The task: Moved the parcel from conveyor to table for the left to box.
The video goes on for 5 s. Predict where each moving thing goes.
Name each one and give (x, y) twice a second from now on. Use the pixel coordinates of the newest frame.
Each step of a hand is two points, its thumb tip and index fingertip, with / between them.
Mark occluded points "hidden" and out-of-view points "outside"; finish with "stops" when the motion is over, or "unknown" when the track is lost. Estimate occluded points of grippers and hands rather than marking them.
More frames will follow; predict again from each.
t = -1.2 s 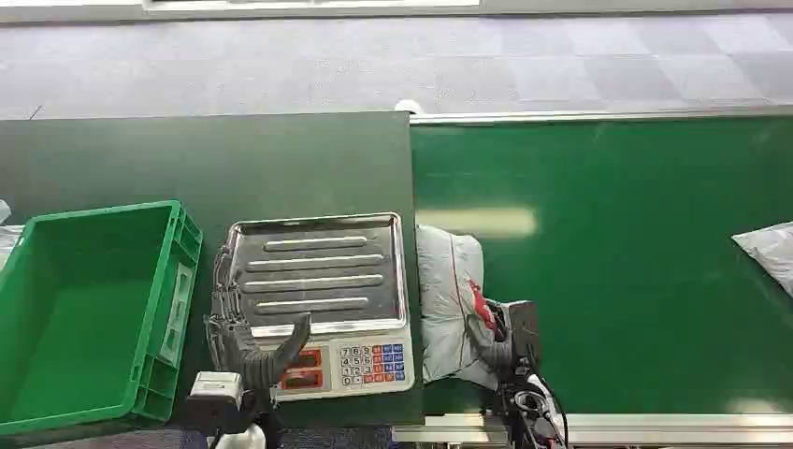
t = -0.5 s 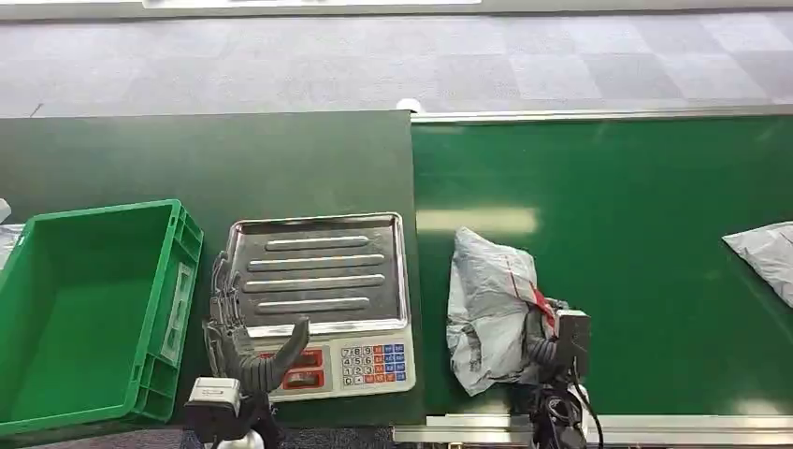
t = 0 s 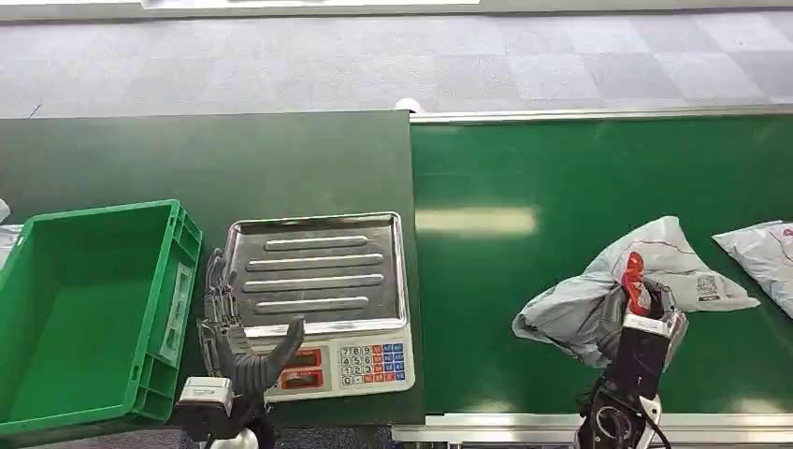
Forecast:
crumpled grey parcel with red print: (628, 291) (506, 271) (383, 251) (296, 255) (289, 305) (293, 320) (300, 318) (308, 315) (311, 311) (308, 309) (304, 306)
flat white parcel with red print: (791, 309) (791, 309) (791, 309) (787, 309) (779, 309) (770, 309) (761, 309) (751, 310) (743, 310) (735, 309) (728, 309)
left robot hand: (299, 319)/(218, 249) (289, 314)/(208, 241) (280, 308)/(197, 232) (243, 301)/(145, 235) (216, 289)/(104, 239) (231, 300)/(122, 241) (259, 301)/(183, 248) (288, 297)/(251, 255) (302, 298)/(289, 264) (293, 307)/(282, 275) (283, 315)/(274, 287)
right robot hand: (616, 293)/(641, 278) (497, 261)/(520, 241) (378, 230)/(399, 204) (297, 224)/(317, 190) (290, 245)/(325, 168) (312, 239)/(358, 149) (359, 232)/(423, 145) (411, 225)/(494, 143) (441, 222)/(534, 144) (439, 226)/(527, 152) (437, 230)/(519, 160)

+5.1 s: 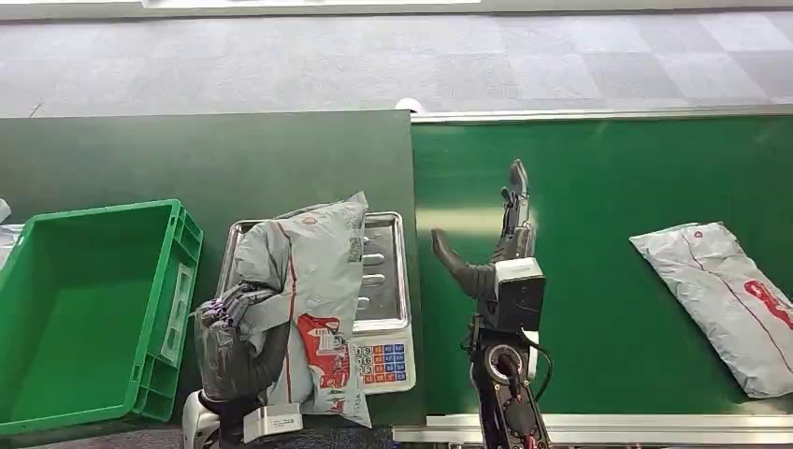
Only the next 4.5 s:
crumpled grey parcel with red print: (304, 305) (172, 290) (69, 274) (74, 268) (72, 268) (93, 276) (109, 283) (94, 281) (45, 277) (52, 285)
flat white parcel with red print: (726, 309) (718, 309) (709, 309) (700, 309) (691, 309) (684, 309) (676, 309) (667, 309) (659, 309) (652, 309)
left robot hand: (281, 316)/(273, 289) (119, 317)/(108, 294) (15, 311)/(2, 295) (24, 293)/(6, 275) (26, 284)/(12, 265) (52, 279)/(36, 256) (72, 273)/(55, 248) (56, 270)/(42, 247) (3, 268)/(1, 243) (15, 257)/(6, 233)
right robot hand: (436, 231)/(518, 161) (440, 255)/(508, 194) (452, 289)/(509, 238) (458, 299)/(515, 253) (455, 303)/(511, 258) (455, 305)/(510, 261) (456, 308)/(509, 264) (456, 309)/(509, 266) (462, 312)/(516, 271) (473, 316)/(527, 277)

